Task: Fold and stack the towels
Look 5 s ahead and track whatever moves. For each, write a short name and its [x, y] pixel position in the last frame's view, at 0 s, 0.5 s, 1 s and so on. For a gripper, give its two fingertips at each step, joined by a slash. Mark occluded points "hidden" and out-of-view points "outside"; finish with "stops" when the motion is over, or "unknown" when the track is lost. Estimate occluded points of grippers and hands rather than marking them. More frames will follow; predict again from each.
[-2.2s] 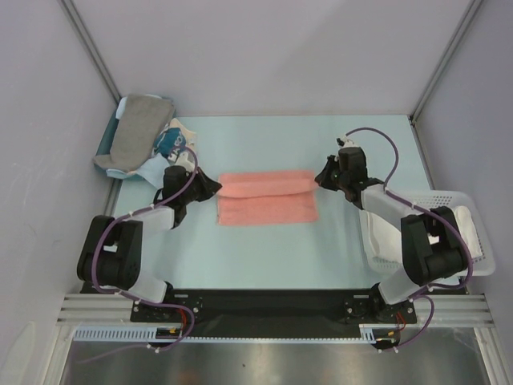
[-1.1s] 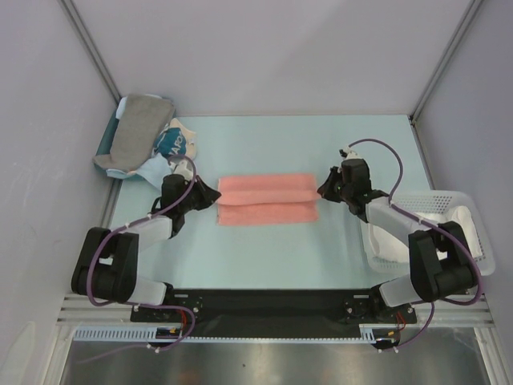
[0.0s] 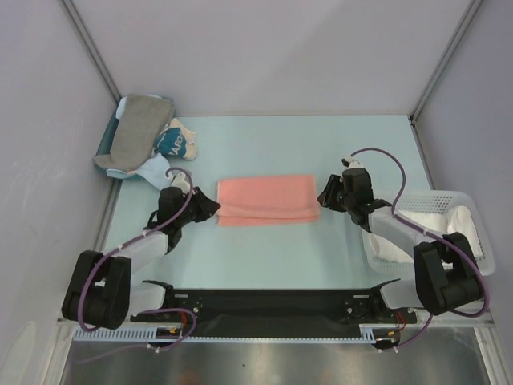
pink towel: [268, 200] [268, 200] [268, 200] [267, 200] [277, 209] [302, 226] [330, 233] [351, 226] [367, 219] [382, 217] [387, 218]
robot's left gripper: [216, 205]/[219, 205] [223, 201]/[225, 201] [228, 212]/[229, 211] [229, 210]/[229, 210] [233, 201]/[233, 201] [229, 211]/[229, 211] [231, 218]/[231, 218] [232, 223]/[232, 223] [232, 226]/[232, 226] stops
robot's right gripper: [319, 198]/[327, 200] [313, 196]/[324, 199] [305, 197]/[321, 199] [302, 197]/[306, 198] [316, 213]/[316, 213] [338, 234]/[338, 234] [371, 224]/[371, 224] [389, 211]/[389, 211] [409, 205]/[409, 205] [427, 209]/[427, 209] [434, 212]/[434, 212]

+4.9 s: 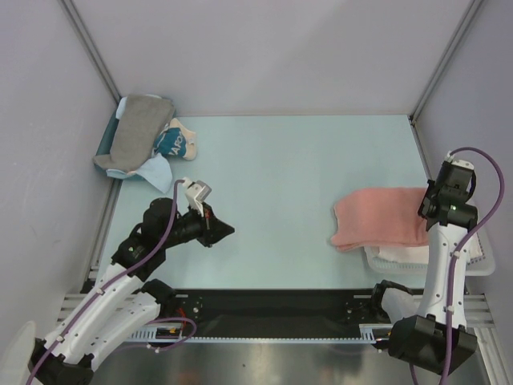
pink towel: [386, 217] [388, 220] [395, 222] [414, 227] [416, 228] stops
grey towel: [136, 133] [136, 133] [136, 133] [136, 133] [136, 133] [136, 133] [136, 133] [136, 133] [137, 134] [138, 134] [157, 139]
robot's left gripper: [234, 228]/[234, 228] [233, 228]/[233, 228] [233, 228]/[233, 228] [234, 229]/[234, 229] [234, 229]/[234, 229] [234, 230]/[234, 230] [227, 211]/[230, 212] [153, 156]/[160, 150] [141, 136]/[147, 130] [144, 132]/[144, 132] [168, 100]/[168, 100]
robot's right gripper: [434, 212]/[434, 212] [437, 221]/[437, 221] [443, 227]/[443, 227] [457, 224]/[457, 224] [462, 223]/[463, 223] [457, 196]/[484, 216] [350, 141]/[380, 151] [279, 175]/[304, 176] [266, 189]/[291, 186] [266, 189]/[291, 185] [269, 187]/[294, 184]

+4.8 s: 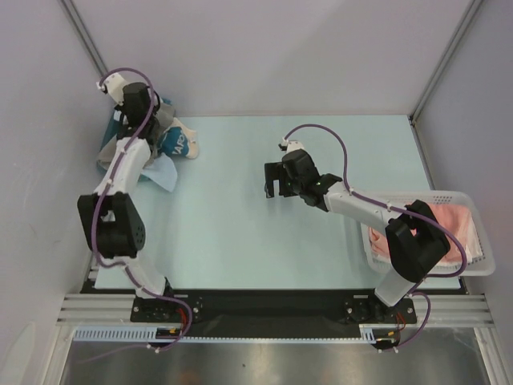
grey towel: [139, 135] [216, 159] [254, 183] [251, 190] [250, 189] [250, 189] [250, 189] [260, 195] [279, 208] [292, 216] [292, 216]
robot's left gripper: [142, 104]/[142, 104] [222, 122]/[222, 122] [244, 141]/[244, 141] [229, 146]/[238, 143] [238, 207]/[245, 205] [234, 222]/[243, 219] [235, 226]/[240, 224] [219, 199]/[219, 199] [235, 185]/[236, 184] [239, 240]/[244, 239] [241, 245]/[248, 243]
robot's right gripper: [266, 189]/[291, 185] [281, 179]/[308, 177] [289, 178]/[316, 178] [295, 189]/[313, 190] [284, 204]/[300, 203] [282, 209]/[295, 207] [285, 208]/[292, 207] [298, 195]/[298, 195] [308, 182]/[308, 182] [316, 193]/[316, 193] [318, 196]/[318, 196]

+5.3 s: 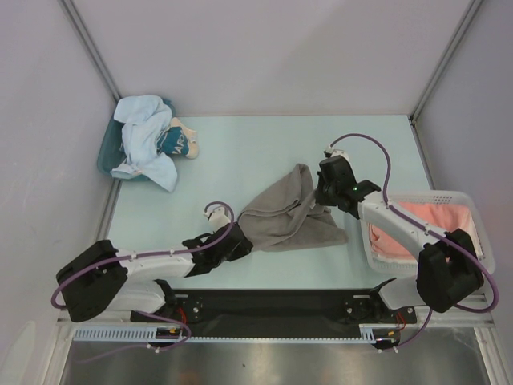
grey towel: [292, 216] [292, 216] [285, 209] [274, 197] [268, 179] [272, 163] [273, 170] [264, 175] [267, 181] [271, 187] [271, 188]
robot's left gripper: [244, 247]/[251, 244] [249, 244]/[249, 244] [238, 205]/[238, 205] [208, 155]/[208, 155] [178, 112]/[178, 112] [152, 88]/[152, 88] [162, 58]/[162, 58] [226, 56]/[226, 56] [225, 69]/[225, 69] [228, 138]/[228, 138] [232, 168]/[232, 168]
robot's right gripper: [319, 197]/[319, 197] [320, 195]/[320, 195] [323, 184]/[323, 184] [336, 130]/[336, 130] [356, 103]/[356, 103] [396, 83]/[396, 83] [371, 64]/[371, 64] [319, 63]/[319, 63] [317, 80]/[317, 80] [314, 138]/[314, 138] [315, 168]/[315, 168]

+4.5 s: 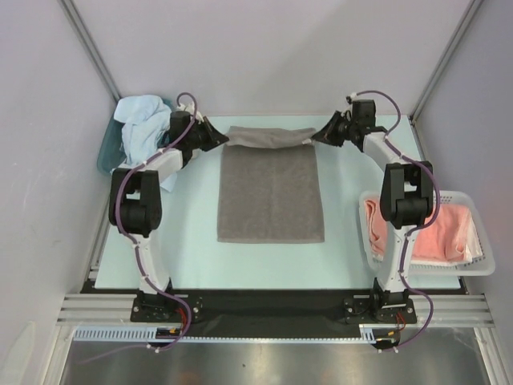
grey towel: [271, 187] [271, 188] [271, 192] [271, 194] [270, 196] [270, 197] [270, 199] [270, 200] stops
robot's left gripper: [228, 138]/[228, 138] [232, 168]/[232, 168] [228, 186]/[228, 186] [221, 202]/[221, 202] [221, 216]/[221, 216] [219, 216]/[219, 216] [219, 226]/[219, 226] [218, 229]/[218, 229] [218, 239]/[219, 239] [217, 242]/[221, 240] [216, 235]/[219, 234]
robot's right gripper: [314, 138]/[314, 138] [315, 168]/[315, 168] [316, 189]/[316, 189] [319, 200]/[319, 200] [317, 214]/[317, 214] [321, 214]/[321, 214] [320, 222]/[320, 222] [320, 225]/[320, 225] [321, 237]/[321, 237] [320, 236]/[327, 237] [315, 238]/[321, 239]

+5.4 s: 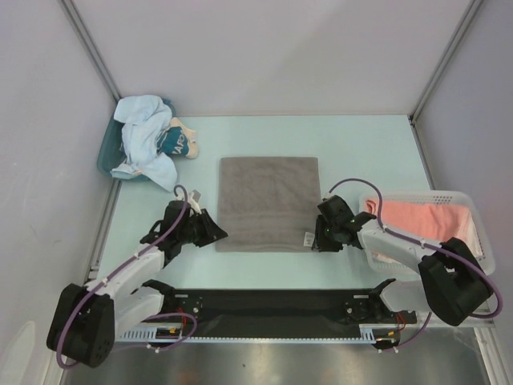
robot's left gripper: [224, 235]/[226, 234] [223, 241]/[225, 240] [220, 235]/[222, 234] [221, 233]/[224, 232] [224, 171]/[232, 168] [219, 162]/[227, 160] [215, 167]/[225, 165] [217, 163]/[227, 162] [219, 162]/[229, 160] [223, 160]/[228, 159] [232, 153]/[232, 153]
robot's right gripper: [313, 247]/[320, 248] [318, 243]/[324, 244] [282, 232]/[286, 232] [276, 240]/[280, 241] [293, 171]/[299, 173] [307, 157]/[313, 158] [313, 159]/[318, 161] [314, 159]/[322, 161] [313, 158]/[320, 160] [312, 160]/[316, 161] [315, 158]/[315, 158]

